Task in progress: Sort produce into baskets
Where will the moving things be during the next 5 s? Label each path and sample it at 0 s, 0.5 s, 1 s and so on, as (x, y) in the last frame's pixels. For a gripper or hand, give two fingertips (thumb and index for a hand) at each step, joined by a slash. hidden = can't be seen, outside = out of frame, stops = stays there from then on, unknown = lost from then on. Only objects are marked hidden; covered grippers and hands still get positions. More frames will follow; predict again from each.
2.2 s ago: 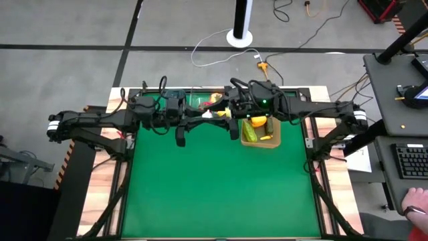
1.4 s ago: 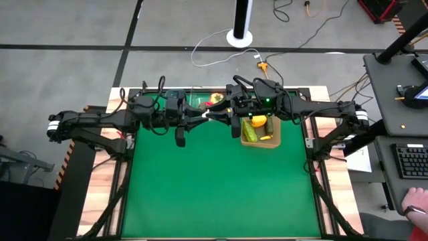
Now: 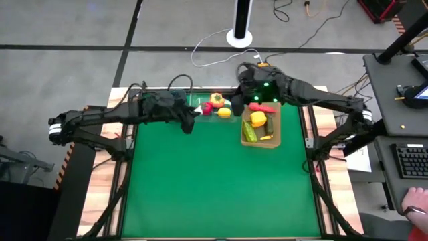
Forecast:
white garlic bulb: (198, 110) (191, 111) (185, 112) (178, 113) stops
human hand: (427, 197)/(426, 191) (427, 190)/(426, 183) (427, 183)/(426, 175) (427, 177)/(426, 167) (427, 193)/(427, 185) (427, 195)/(426, 189) stops
robot's left gripper: (199, 110)/(201, 113) (173, 105)/(176, 106) (173, 106)/(180, 108) (175, 106)/(180, 112) (164, 117)/(168, 124) (173, 125)/(175, 133) (172, 135)/(172, 140) (163, 136)/(159, 145) (167, 142)/(164, 151) (169, 143)/(167, 151) (170, 144)/(168, 152)
robot's right gripper: (223, 96)/(223, 96) (228, 91)/(229, 91) (228, 89)/(228, 89) (228, 52)/(228, 52) (219, 79)/(219, 79) (220, 83)/(220, 83) (220, 83)/(220, 83) (220, 83)/(220, 83) (217, 96)/(217, 96) (216, 99)/(216, 99) (216, 100)/(216, 99)

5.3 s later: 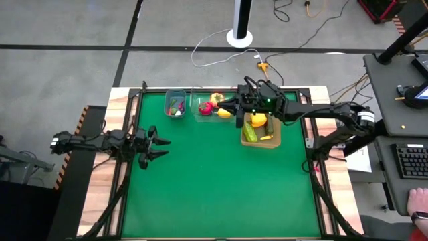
robot's right gripper: (219, 101)/(219, 101) (232, 110)/(232, 110) (243, 113)/(243, 113) (261, 114)/(262, 114) (272, 119)/(272, 119) (271, 139)/(271, 139) (271, 139)/(271, 139) (271, 139)/(271, 139) (272, 131)/(272, 131) stops

